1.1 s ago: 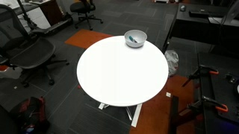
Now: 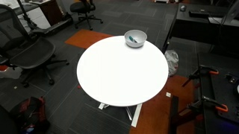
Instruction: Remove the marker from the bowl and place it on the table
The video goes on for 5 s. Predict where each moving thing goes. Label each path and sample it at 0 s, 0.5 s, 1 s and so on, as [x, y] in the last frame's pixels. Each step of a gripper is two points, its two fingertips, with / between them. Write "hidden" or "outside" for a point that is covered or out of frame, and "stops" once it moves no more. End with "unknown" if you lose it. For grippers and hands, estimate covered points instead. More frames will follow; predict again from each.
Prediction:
gripper: outside outside outside [162, 5]/[154, 10] [153, 14]/[144, 18] [147, 21]/[138, 25] [143, 25]/[134, 30] [140, 28]/[132, 33] [138, 31]/[130, 35] [138, 34]/[130, 39] [138, 37]/[130, 41]

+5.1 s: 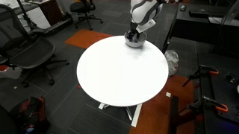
teal-capped marker: [134, 41] [134, 41] [135, 39] [135, 32] [140, 33] [149, 39] [154, 46] [154, 52] [153, 56] [148, 60] [150, 60]
gripper: [138, 38]/[131, 42] [136, 40]/[133, 41] [135, 39]/[133, 40] [133, 31]/[131, 31] [138, 31]/[136, 32] [150, 39]/[148, 40] [152, 45]/[150, 46] [153, 51]/[151, 52] [152, 55]/[150, 56] [152, 52]/[146, 56] [152, 42]/[142, 47]

